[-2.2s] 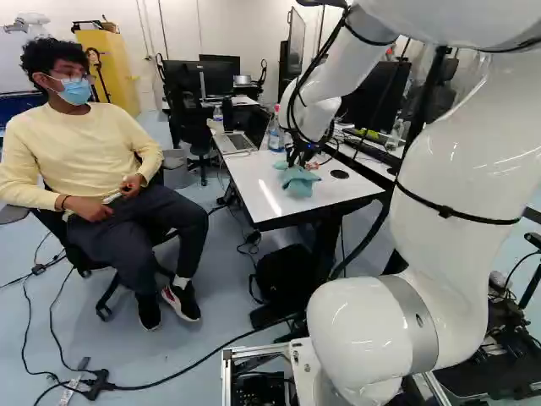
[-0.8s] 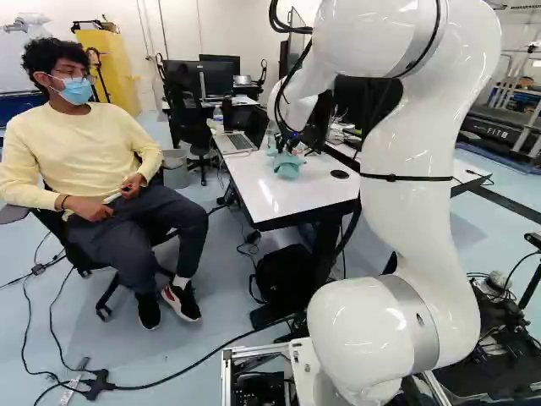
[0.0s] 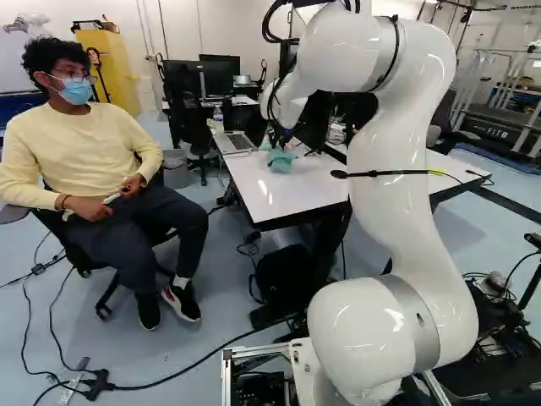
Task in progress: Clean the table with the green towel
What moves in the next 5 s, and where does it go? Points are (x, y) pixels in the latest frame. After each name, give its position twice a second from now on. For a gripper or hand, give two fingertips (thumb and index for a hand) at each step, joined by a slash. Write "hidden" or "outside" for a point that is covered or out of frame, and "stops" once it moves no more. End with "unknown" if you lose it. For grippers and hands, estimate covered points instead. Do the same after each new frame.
green towel: (281, 159) (280, 158) (279, 162) (279, 162) (279, 163) (279, 164) (279, 165) (277, 165) (270, 162) (261, 162) (257, 166)
robot's right gripper: (272, 148)/(277, 148) (272, 147)/(277, 147) (272, 153)/(276, 152) (271, 153)/(276, 152) (272, 154)/(277, 154) (272, 159)/(277, 158) (273, 161)/(278, 161) (270, 160)/(275, 159) (260, 157)/(265, 157) (251, 157)/(255, 157) (246, 162)/(251, 161)

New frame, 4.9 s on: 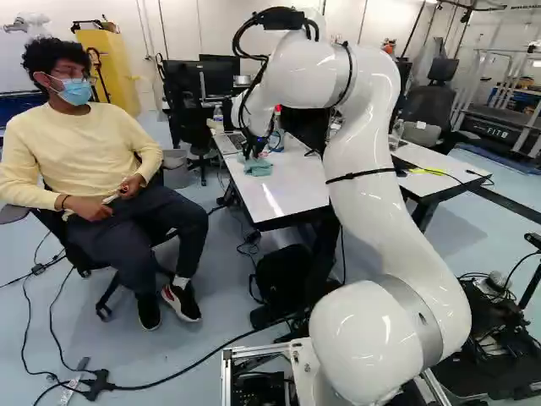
green towel: (256, 166) (259, 169) (268, 170) (273, 166) (271, 163) (263, 162) (254, 163) (252, 166) (259, 170) (266, 169) (274, 167)
robot's right gripper: (246, 161)/(251, 160) (251, 164)/(256, 164) (262, 165)/(267, 164) (269, 161)/(274, 161) (264, 158)/(268, 157) (254, 157)/(258, 156) (244, 158)/(249, 158) (242, 162)/(247, 161) (252, 164)/(257, 163) (262, 165)/(267, 165) (271, 162)/(276, 161)

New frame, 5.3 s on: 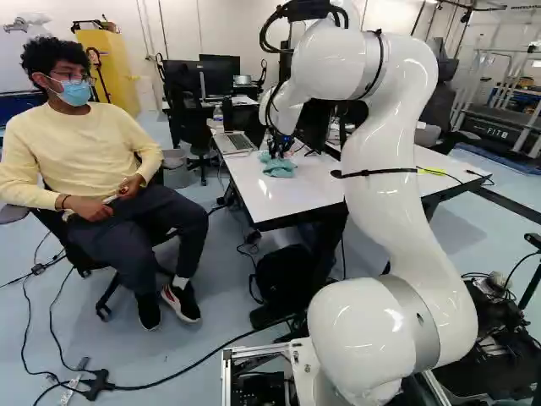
green towel: (278, 166) (279, 163) (278, 162) (277, 162) (278, 163) (280, 168) (283, 171) (285, 164) (286, 157) (285, 153) (284, 152)
robot's right gripper: (272, 159)/(277, 159) (273, 156)/(278, 156) (270, 153)/(276, 153) (269, 155)/(274, 154) (269, 155)/(274, 154) (271, 159)/(277, 159) (273, 162)/(279, 161) (276, 155)/(281, 155) (279, 148)/(284, 148) (279, 144)/(284, 144) (278, 142)/(283, 141)

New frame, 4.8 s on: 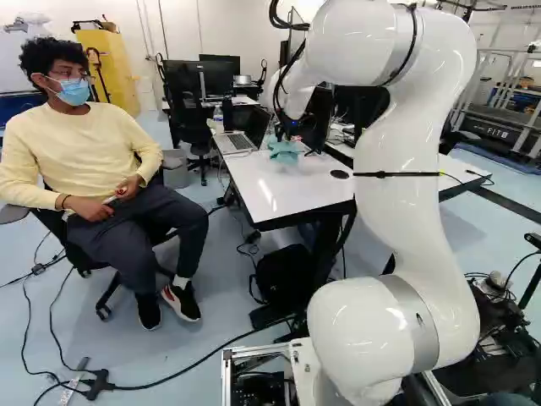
green towel: (285, 151) (284, 152) (283, 154) (281, 159) (281, 163) (281, 164) (282, 166) (280, 166) (273, 164) (264, 163) (256, 166)
robot's right gripper: (278, 142)/(283, 142) (278, 142)/(283, 141) (276, 145)/(281, 145) (275, 150)/(280, 150) (275, 154)/(280, 154) (275, 158)/(280, 157) (276, 162)/(281, 161) (275, 162)/(280, 161) (265, 159)/(270, 159) (255, 158)/(260, 158) (246, 160)/(251, 159)

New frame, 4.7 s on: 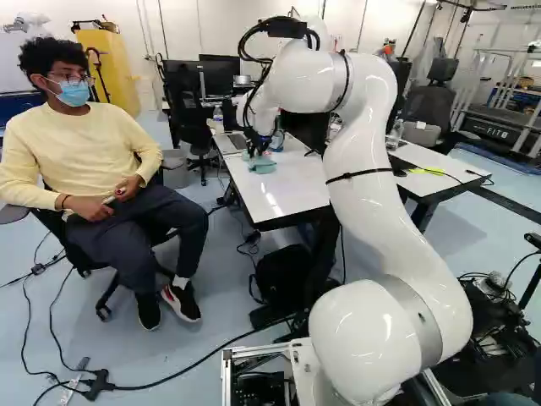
green towel: (260, 163) (253, 167) (257, 171) (265, 173) (272, 170) (276, 168) (269, 164) (261, 163) (254, 166) stops
robot's right gripper: (251, 159)/(256, 158) (243, 162)/(248, 161) (247, 166)/(252, 165) (258, 168)/(263, 167) (268, 166)/(273, 166) (270, 162)/(275, 161) (261, 158)/(266, 158) (251, 157)/(256, 157) (243, 160)/(248, 160) (244, 164)/(249, 164) (244, 160)/(249, 159)

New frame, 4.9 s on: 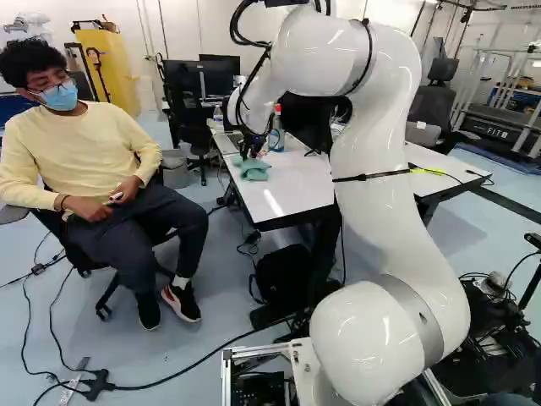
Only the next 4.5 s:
green towel: (253, 168) (256, 169) (260, 170) (272, 170) (275, 168) (273, 173) (269, 188) (267, 197) stops
human hand on the left: (108, 206)/(112, 212) (108, 206)/(112, 212) (108, 206)/(112, 212) (108, 206)/(112, 212) (108, 206)/(112, 212) (108, 206)/(112, 212) (108, 206)/(112, 212) (108, 206)/(112, 212) (104, 207)/(108, 215) (96, 209)/(101, 217)
human hand on the right: (111, 194)/(114, 202) (111, 194)/(114, 202) (111, 194)/(114, 202) (111, 194)/(114, 202) (111, 194)/(114, 202) (111, 194)/(114, 202) (111, 194)/(114, 202) (111, 194)/(113, 202) (107, 195)/(109, 203) (100, 198)/(101, 205)
robot's right gripper: (244, 161)/(249, 160) (245, 161)/(250, 160) (250, 163)/(256, 162) (262, 160)/(268, 159) (264, 158)/(270, 157) (260, 162)/(267, 161) (260, 166)/(268, 164) (248, 165)/(281, 159) stops

